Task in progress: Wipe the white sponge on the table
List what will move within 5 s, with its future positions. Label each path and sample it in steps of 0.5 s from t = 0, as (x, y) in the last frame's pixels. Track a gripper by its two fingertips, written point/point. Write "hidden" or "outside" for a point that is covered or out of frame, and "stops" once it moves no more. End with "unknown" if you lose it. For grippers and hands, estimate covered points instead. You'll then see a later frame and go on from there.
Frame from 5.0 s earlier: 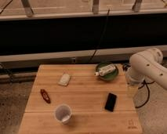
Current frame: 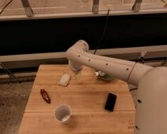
robot's right gripper: (78, 83)/(69, 69) (76, 84)/(67, 71) (75, 85)/(65, 73) (76, 86)/(65, 75) (75, 87)/(64, 77) (73, 87)/(62, 79) (73, 88)/(61, 80) (73, 88)/(61, 81) (73, 88)/(61, 81) (71, 87)/(63, 82) (68, 84)/(67, 83)

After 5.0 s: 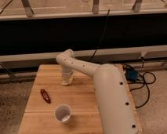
white sponge: (66, 80) (66, 80) (67, 81) (67, 81) (68, 81) (68, 82) (68, 82) (69, 83) (69, 83) stops
robot's right gripper: (68, 84)/(67, 83) (68, 84)/(67, 83) (71, 85)/(70, 84) stops

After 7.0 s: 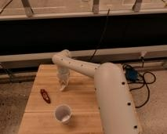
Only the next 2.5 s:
white sponge: (63, 86) (62, 84) (62, 79) (68, 78) (73, 79) (77, 84)
robot's right gripper: (64, 87)/(63, 87) (63, 86)/(61, 85) (63, 81)/(61, 81) (69, 80)/(67, 80) (74, 81)/(72, 81) (78, 86)/(76, 86)

